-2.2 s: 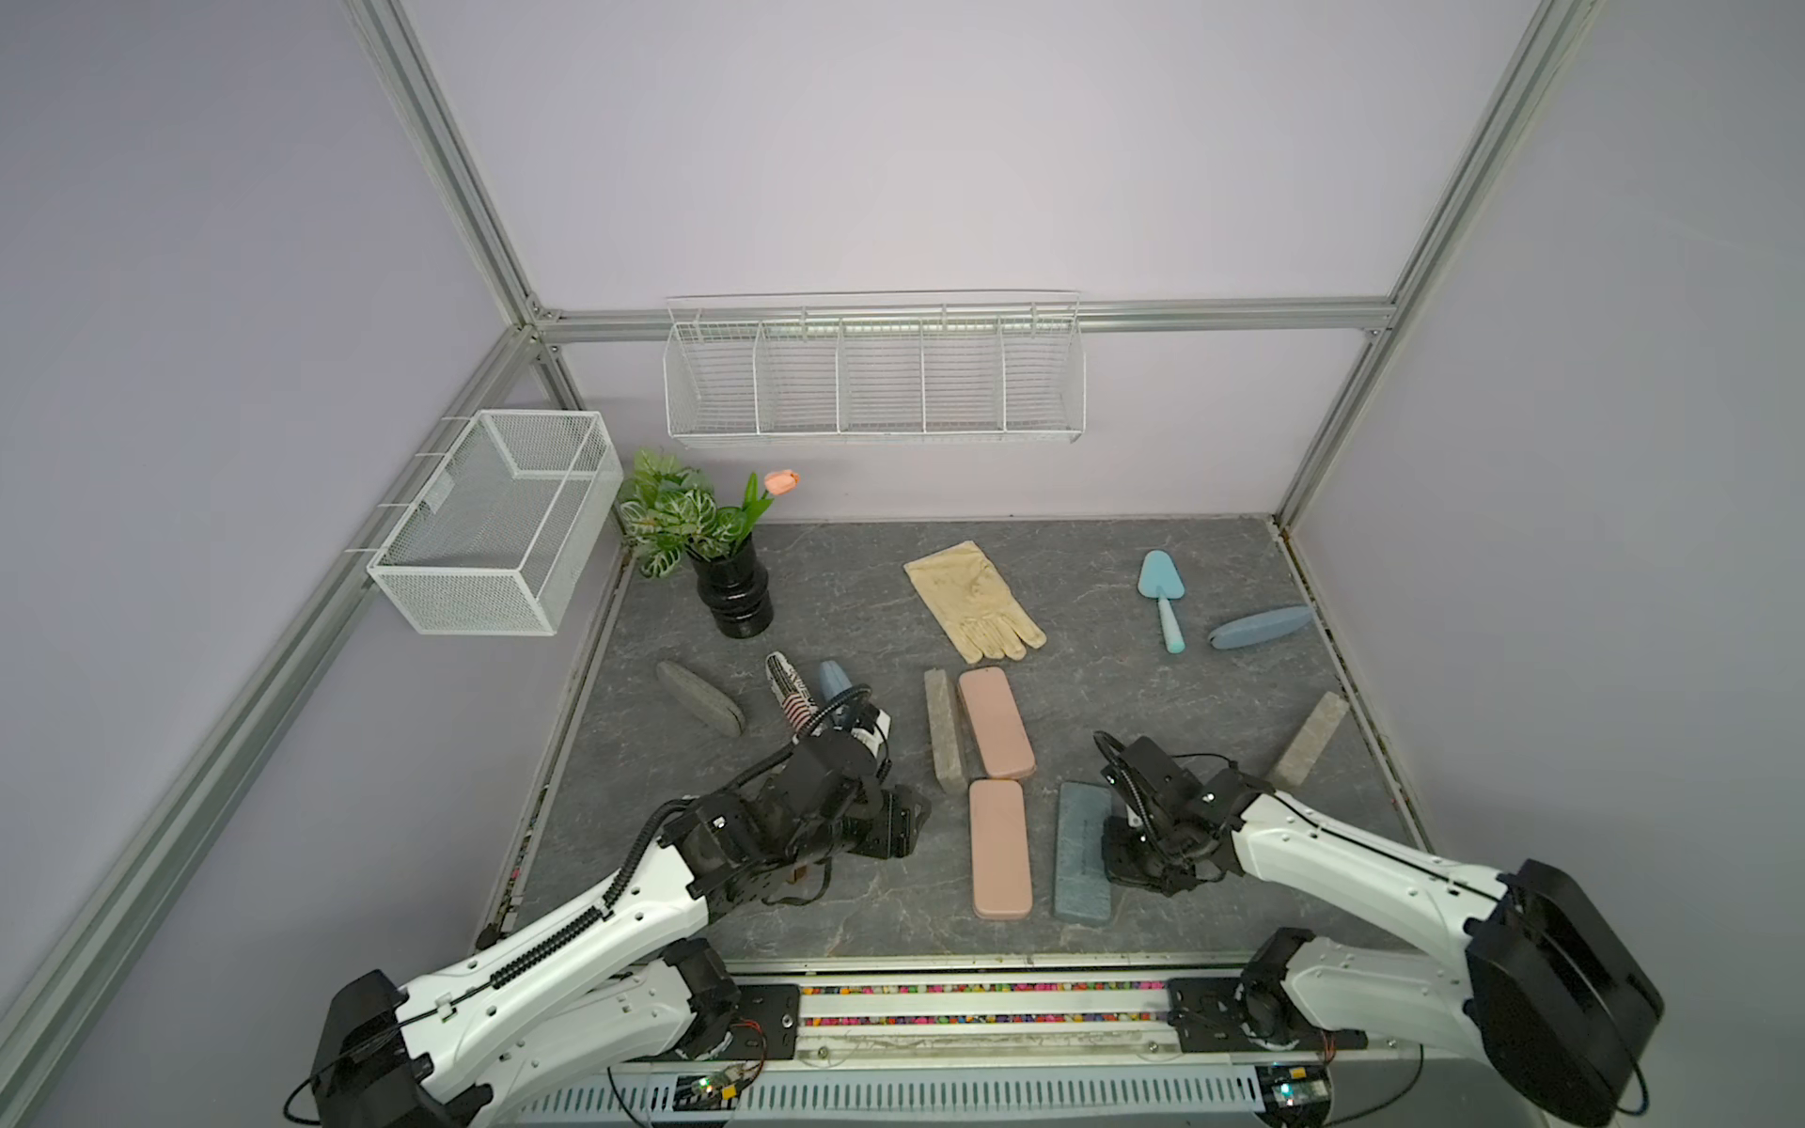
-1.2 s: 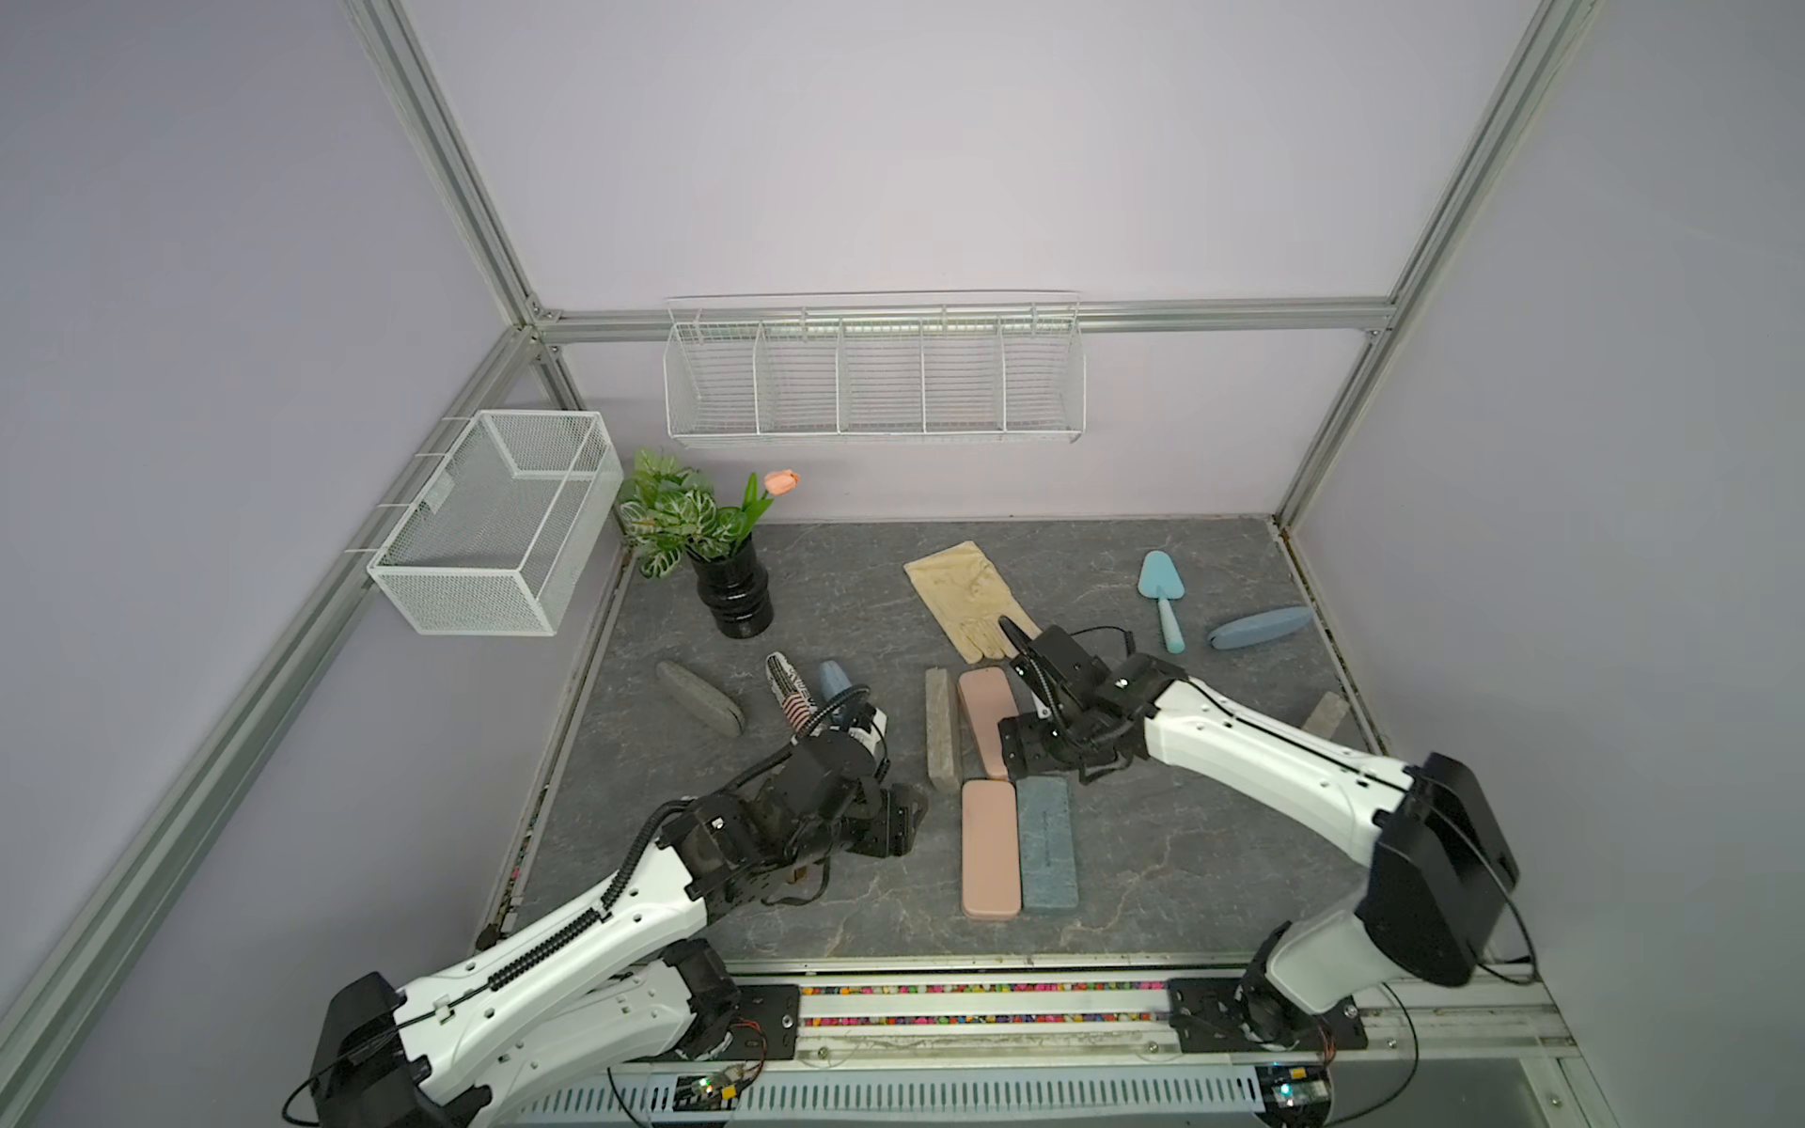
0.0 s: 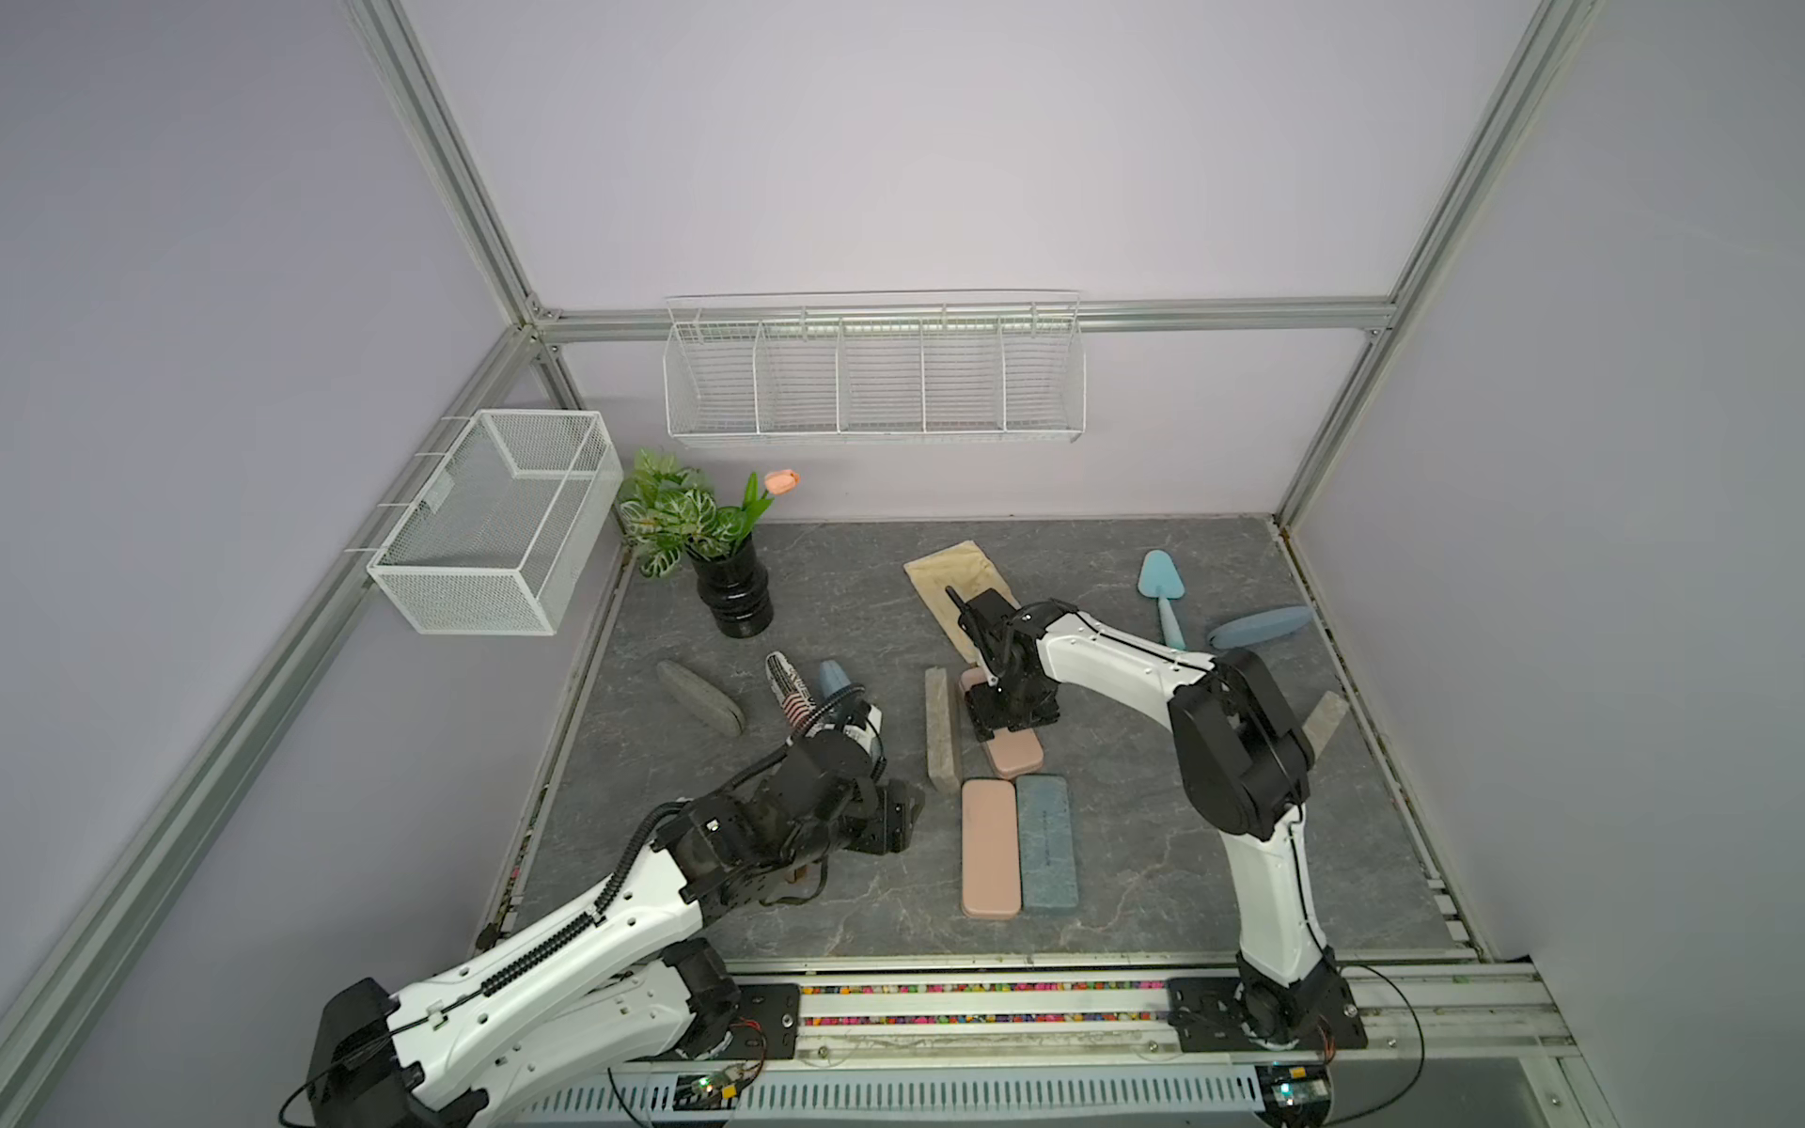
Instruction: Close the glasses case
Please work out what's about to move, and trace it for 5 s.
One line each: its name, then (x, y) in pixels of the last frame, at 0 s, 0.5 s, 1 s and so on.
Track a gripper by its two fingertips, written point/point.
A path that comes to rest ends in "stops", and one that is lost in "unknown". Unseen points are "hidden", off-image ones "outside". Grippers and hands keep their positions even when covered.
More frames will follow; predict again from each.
pink glasses case: (1001, 722) (1038, 688) (1119, 776) (1121, 835) stops
grey rectangular glasses case: (942, 728) (942, 728) (942, 728) (942, 728) (942, 728) (942, 728) (942, 728) (963, 720) (1027, 697) (1091, 674) (1174, 801)
robot's right gripper: (982, 736)/(1024, 725) (1019, 701)/(1063, 693) (1106, 794)/(1157, 792) (1092, 846)/(1143, 848) (1076, 847)/(1127, 851) (1080, 829)/(1140, 834) (973, 718)/(1031, 714) (914, 726)/(969, 719) (931, 728)/(950, 725) (1070, 676)/(1092, 677) (1169, 808)/(1193, 809)

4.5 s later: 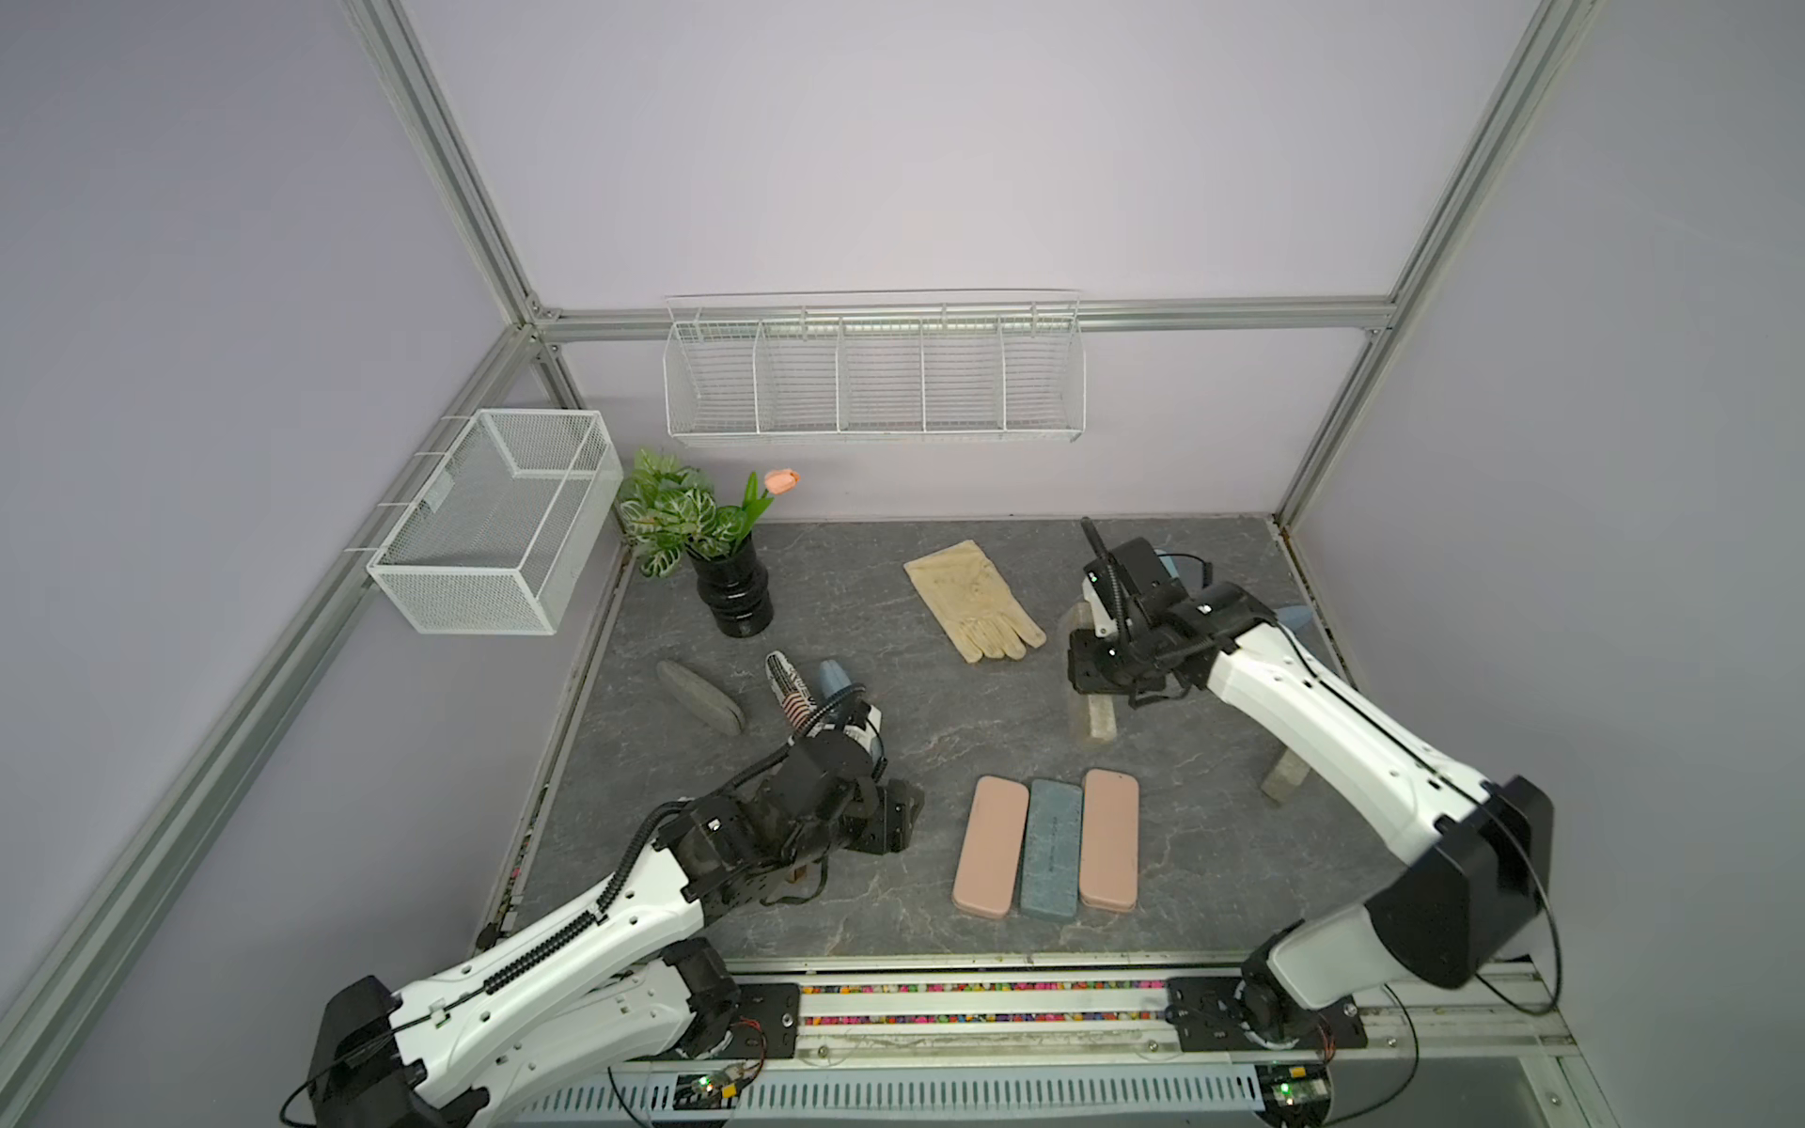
pink glasses case: (990, 846) (990, 846) (990, 846) (976, 848) (940, 854) (922, 852) stops
teal rectangular glasses case: (1052, 849) (1052, 849) (1052, 849) (1035, 856) (997, 860) (979, 857) stops
pink glasses case: (1108, 840) (1108, 840) (1108, 840) (1089, 841) (1050, 843) (1032, 843) stops
grey rectangular glasses case: (1091, 674) (1174, 801) (1170, 829) (1133, 827) (1104, 828) (1089, 823) (1091, 823) (1128, 829) (1128, 829) (1123, 832) (1099, 841)
robot's right gripper: (1070, 676)/(1092, 677) (1169, 808)/(1193, 809) (1160, 821)/(1184, 822) (1116, 826)/(1138, 825) (1075, 824)/(1097, 823) (1069, 820)/(1090, 822) (1072, 820)/(1114, 828) (1105, 830)/(1151, 839) (1144, 818)/(1161, 821) (1149, 817)/(1158, 819) (1124, 830)/(1137, 833)

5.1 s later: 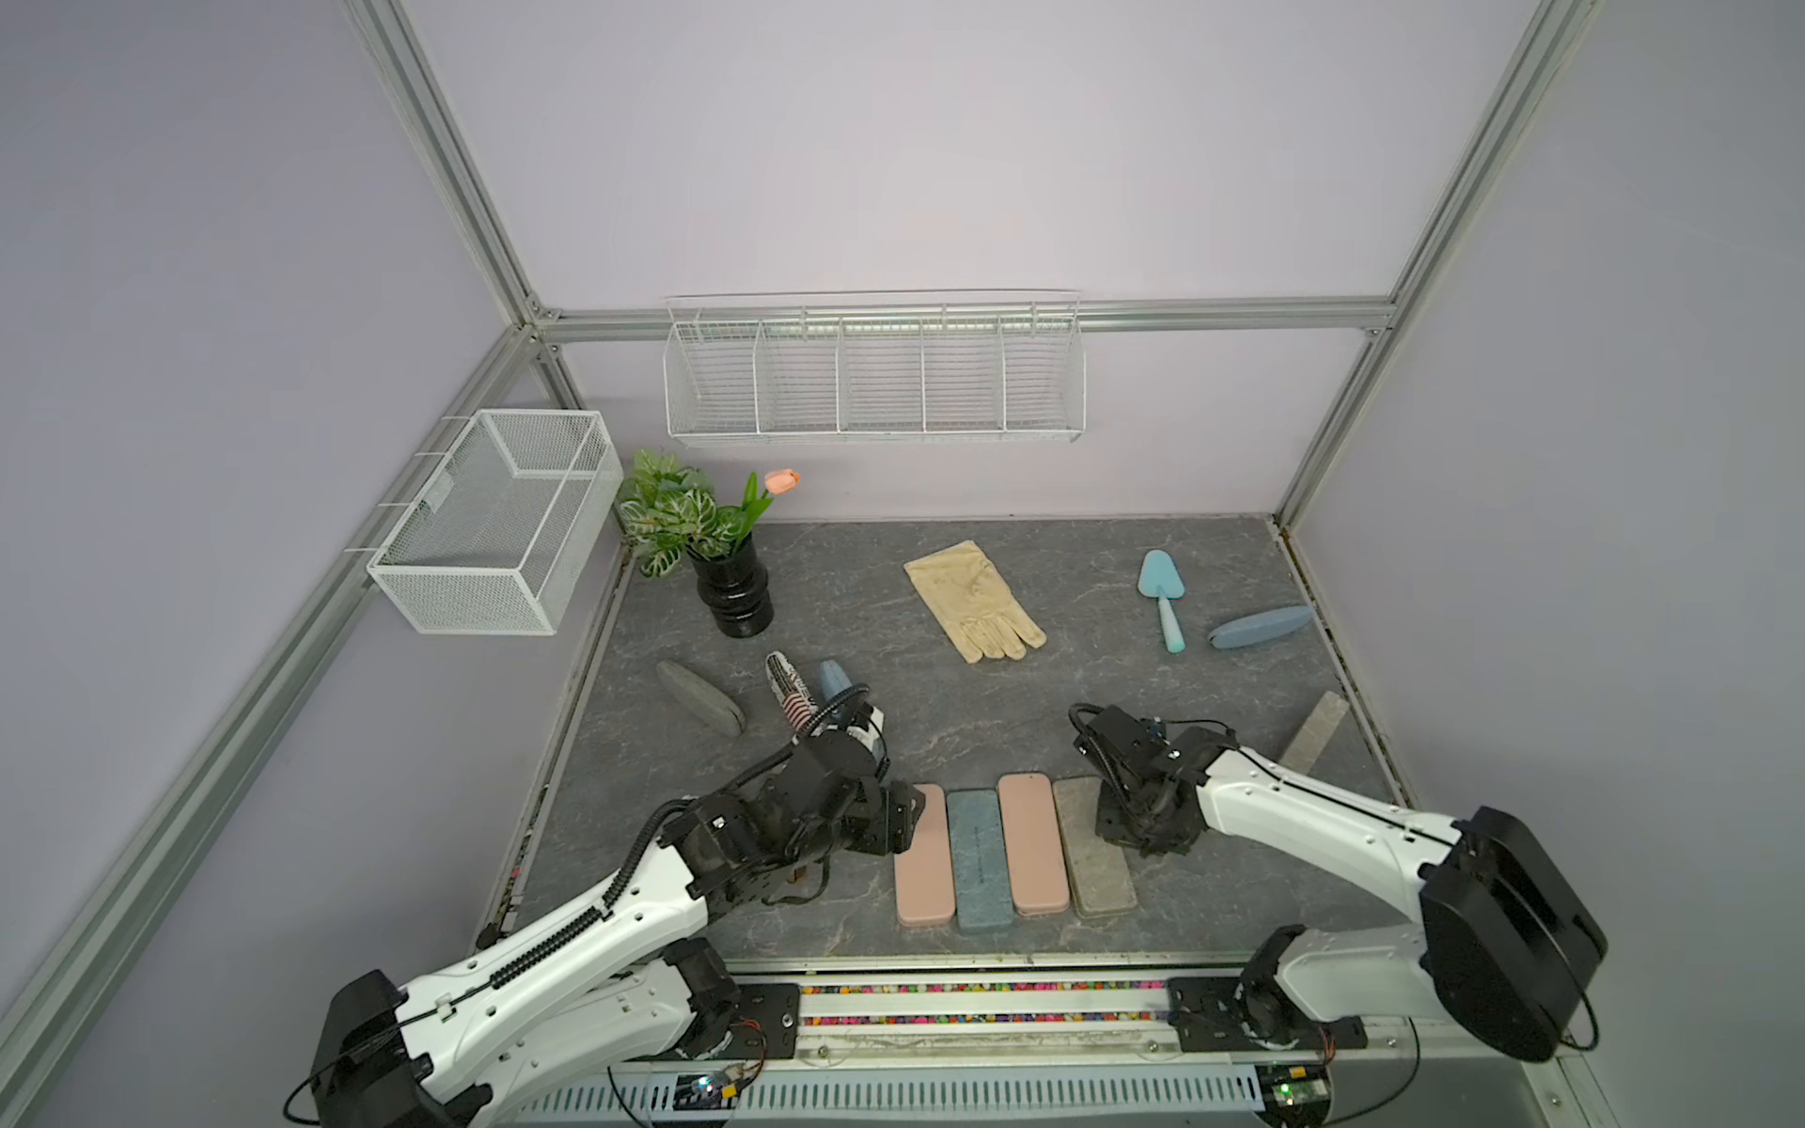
grey rectangular glasses case: (1306, 744) (1306, 744) (1306, 744) (1306, 744) (1270, 759) (1225, 777) (1195, 792) (1174, 807) (1154, 821) stops
robot's right gripper: (1122, 830)/(1136, 834) (1144, 733)/(1206, 760) (1281, 683)/(1344, 722) (1277, 721)/(1327, 750) (1279, 737)/(1303, 750) (1187, 760)/(1212, 767) (1189, 809)/(1217, 808) (1164, 826)/(1202, 821) (1149, 804)/(1198, 804) (1197, 784)/(1208, 787) (1171, 760)/(1181, 762)

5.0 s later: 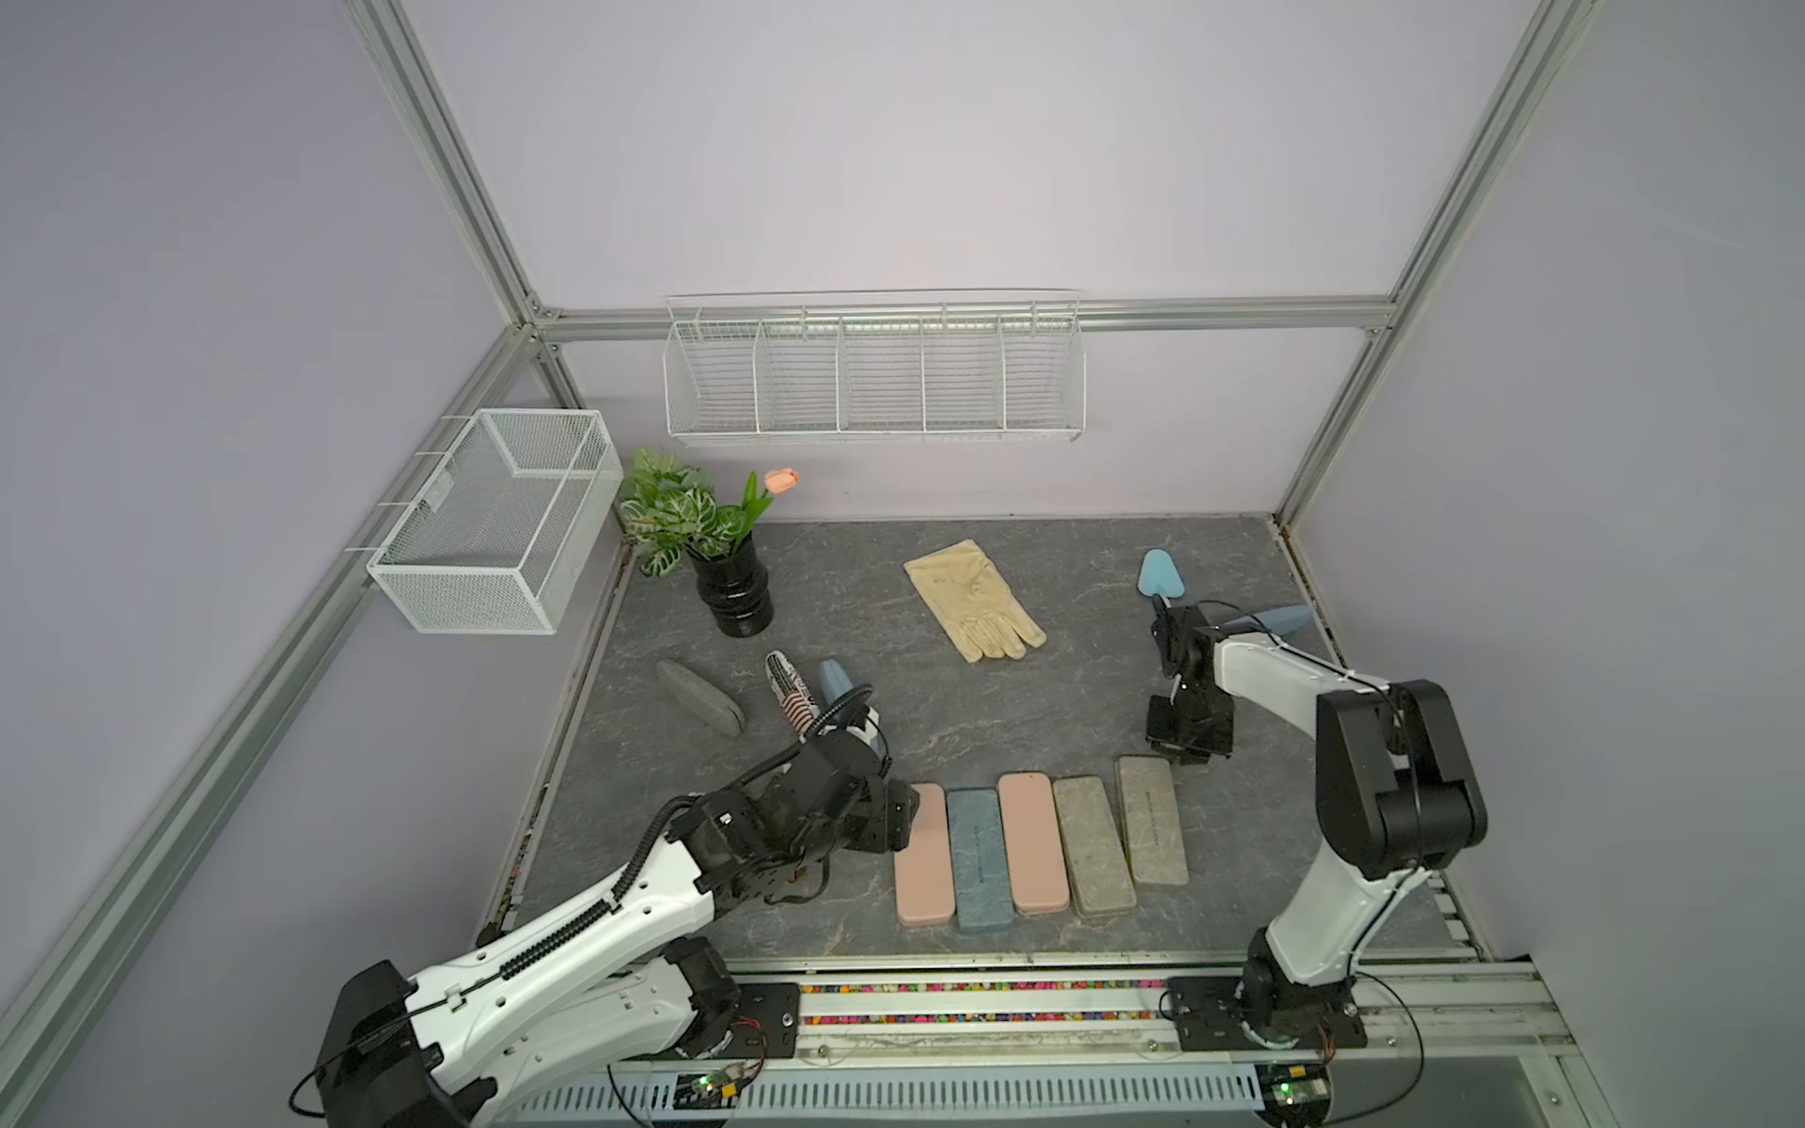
blue oval glasses case: (849, 713) (849, 713) (849, 713) (849, 713) hidden (849, 713) (849, 713) (849, 713) (849, 713) (862, 710) (908, 697)
robot's left gripper: (862, 796)/(916, 801) (861, 796)/(916, 802) (861, 797)/(916, 802) (831, 791)/(906, 795) (825, 727)/(897, 716) (855, 700)/(920, 688) (843, 700)/(909, 689) (836, 700)/(902, 687) (827, 711)/(885, 698) (846, 721)/(882, 713) (926, 706)/(952, 700)
robot's right gripper: (1171, 760)/(1181, 762) (1159, 761)/(1168, 763) (1161, 772)/(1173, 775) (1164, 744)/(1201, 755) (1123, 716)/(1162, 722) (1121, 717)/(1161, 720) (1114, 719)/(1154, 722) (1106, 724)/(1146, 728) stops

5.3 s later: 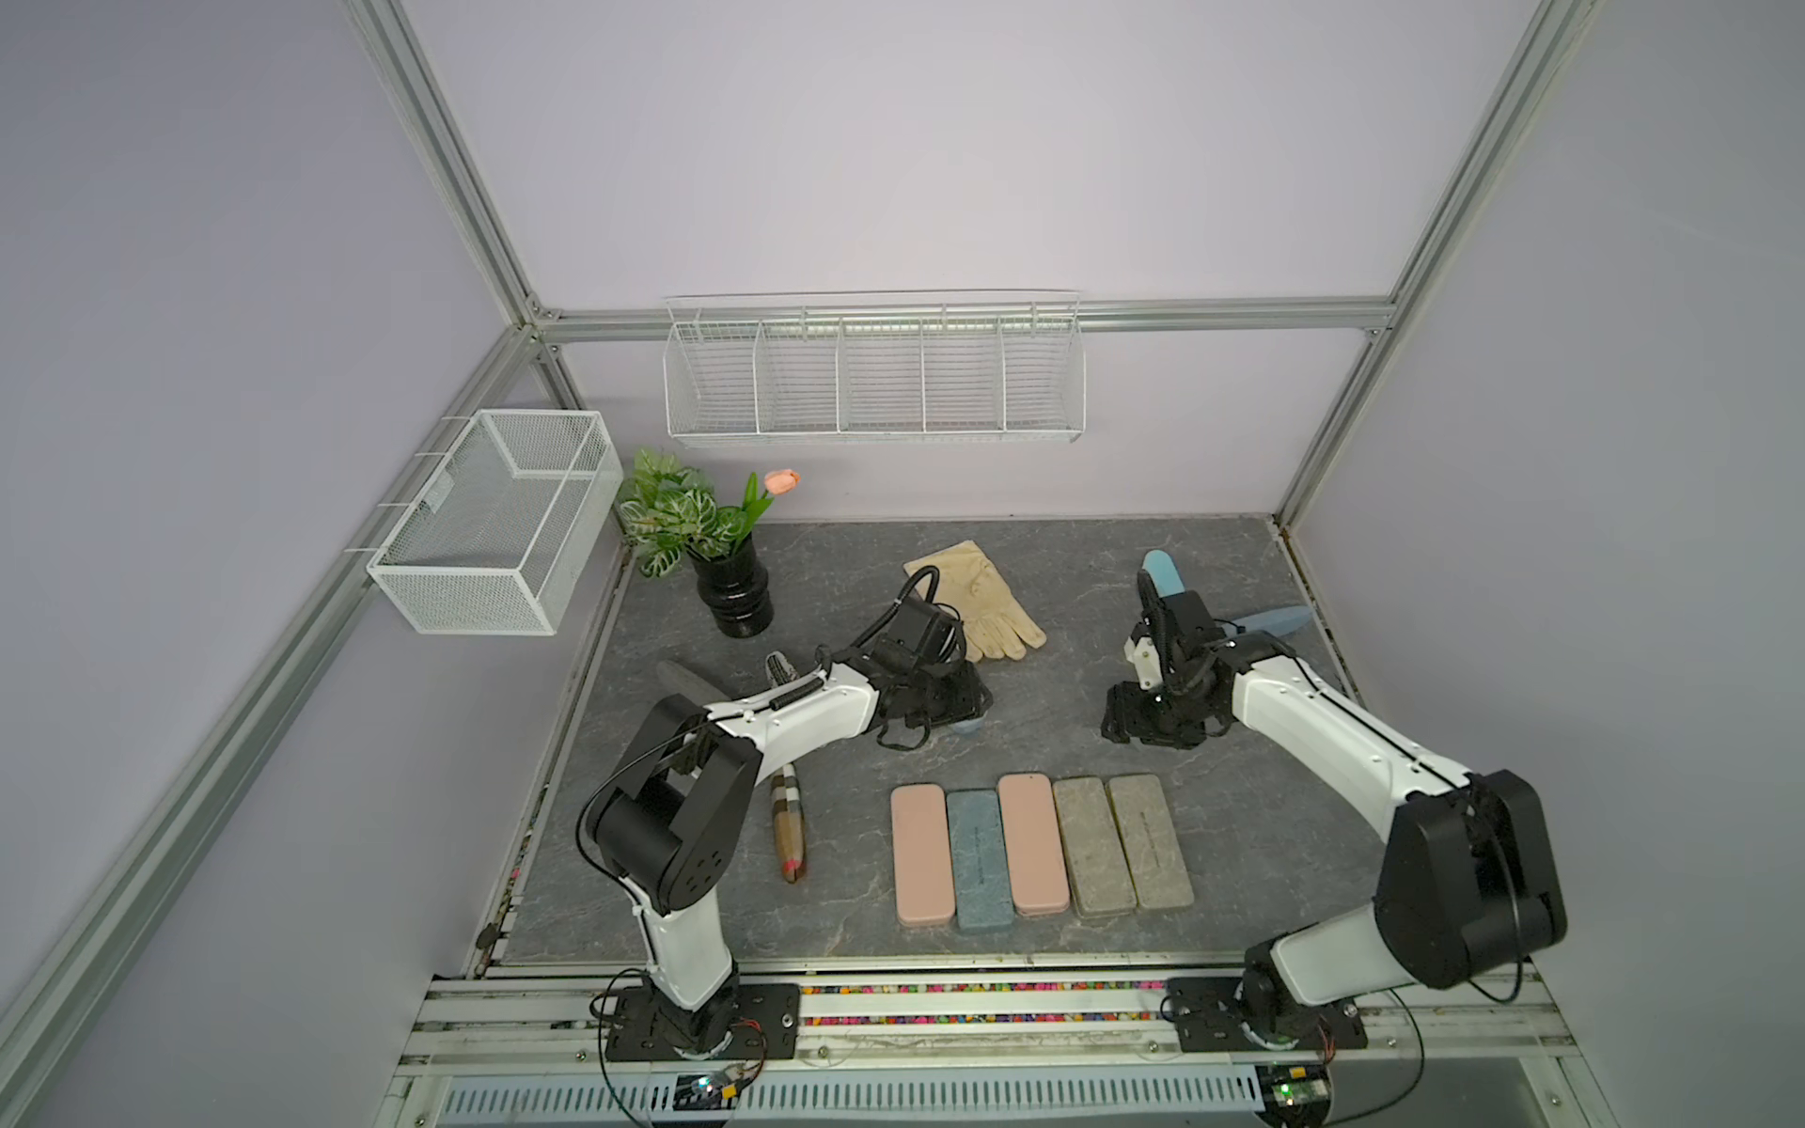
newspaper-print glasses case: (798, 699) (798, 699) (798, 699) (798, 699) (817, 695) (876, 696) (918, 701) (920, 710) (912, 718) stops
robot's left gripper: (969, 708)/(993, 701) (867, 686)/(932, 664) (783, 714)/(849, 693) (778, 717)/(822, 703) (807, 708)/(827, 701) (888, 707)/(907, 700) (919, 721)/(935, 712) (910, 732)/(940, 717) (826, 721)/(890, 695) (750, 835)/(821, 800) (760, 862)/(810, 835)

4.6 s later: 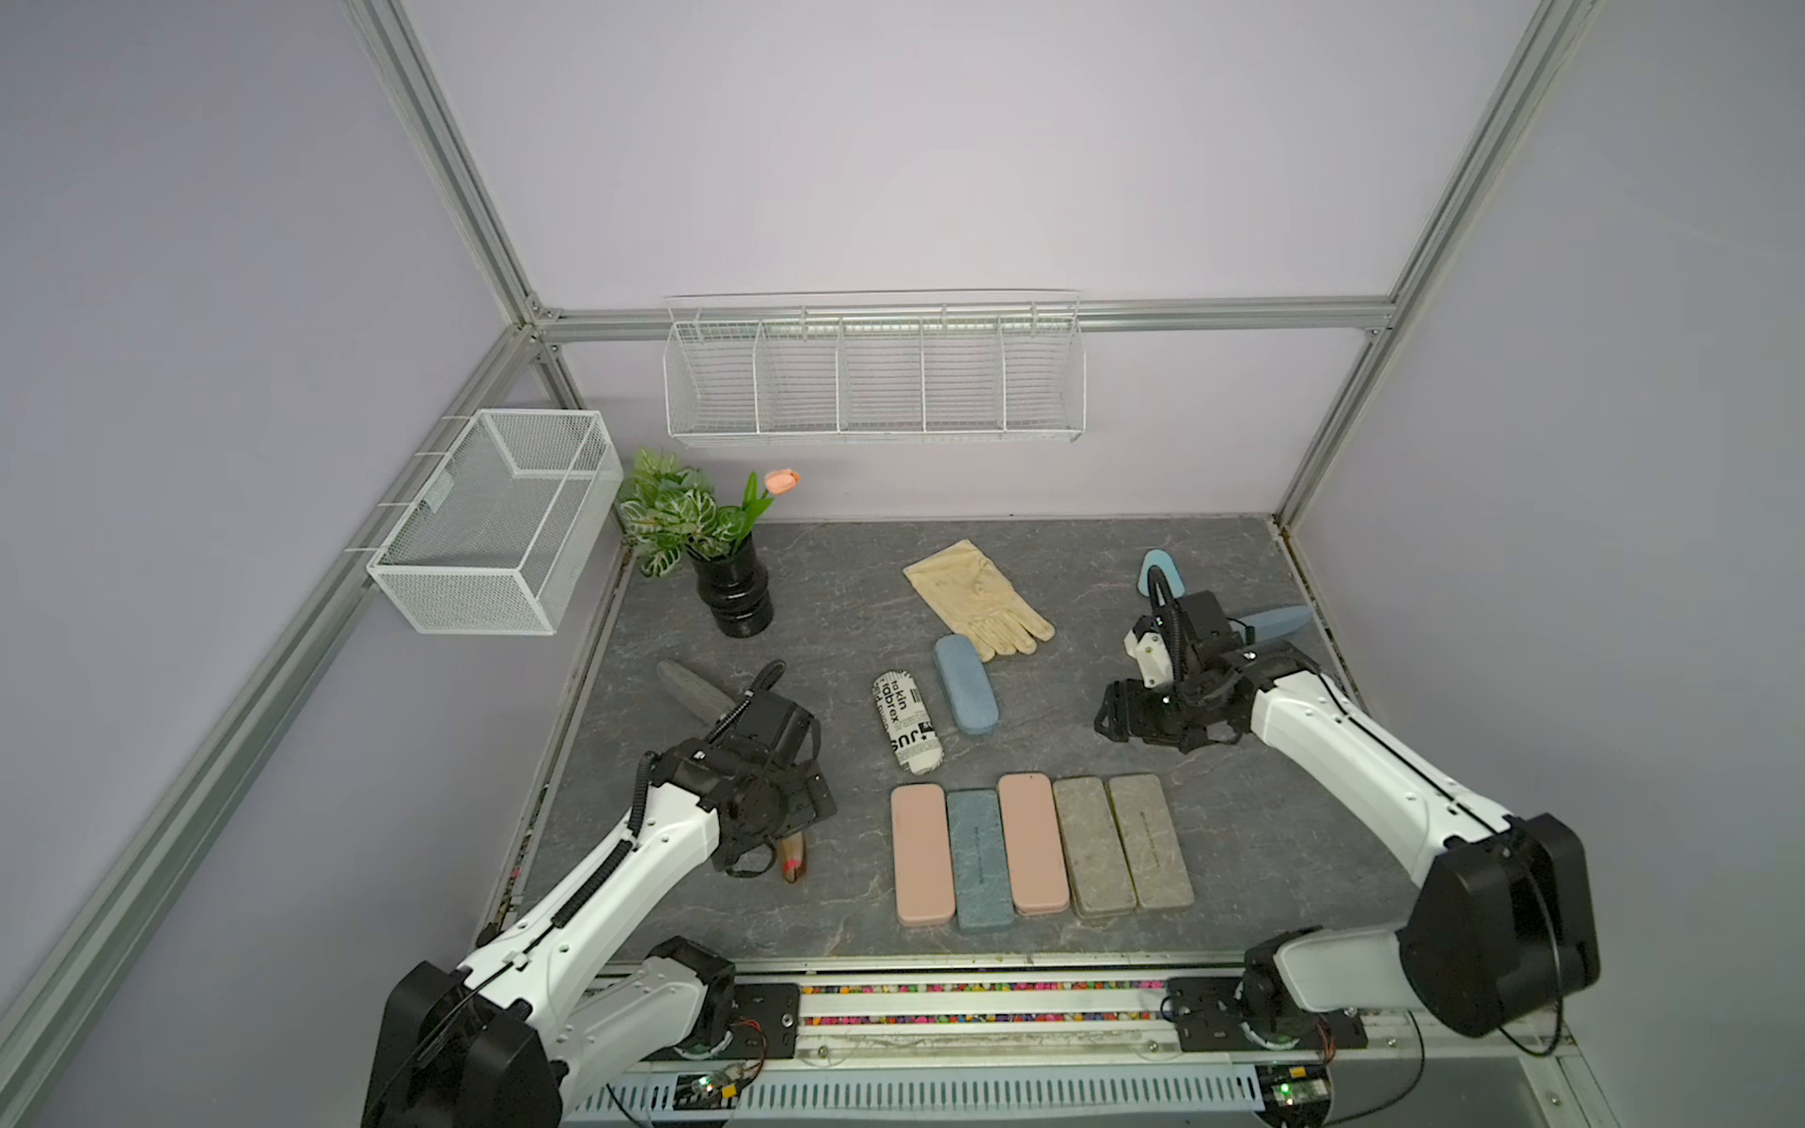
brown plaid glasses case: (787, 818) (787, 818) (808, 781) (907, 697) (1021, 669) (1061, 688) (1062, 697) stops
blue oval glasses case: (1261, 626) (1261, 626) (1261, 626) (1261, 626) hidden hidden hidden (1261, 626) (1259, 622) (1261, 632) (1141, 613)
robot's left gripper: (746, 842)/(817, 805) (767, 857)/(810, 835) (795, 821)/(818, 809) (895, 715)/(917, 707) (1031, 683)/(1051, 678) (1057, 723)/(1075, 717) (1060, 723)/(1091, 713) (1045, 739)/(1078, 729) (1040, 724)/(1074, 717) (953, 693)/(989, 682) (852, 746)/(887, 726)
robot's right gripper: (1096, 727)/(1139, 731) (1096, 728)/(1139, 732) (1097, 728)/(1139, 732) (1119, 715)/(1163, 724) (1151, 699)/(1197, 714) (1166, 688)/(1216, 708) (1227, 625)/(1276, 657) (1225, 608)/(1269, 639) (1229, 612)/(1266, 641) (1237, 639)/(1254, 651) (1099, 628)/(1117, 627)

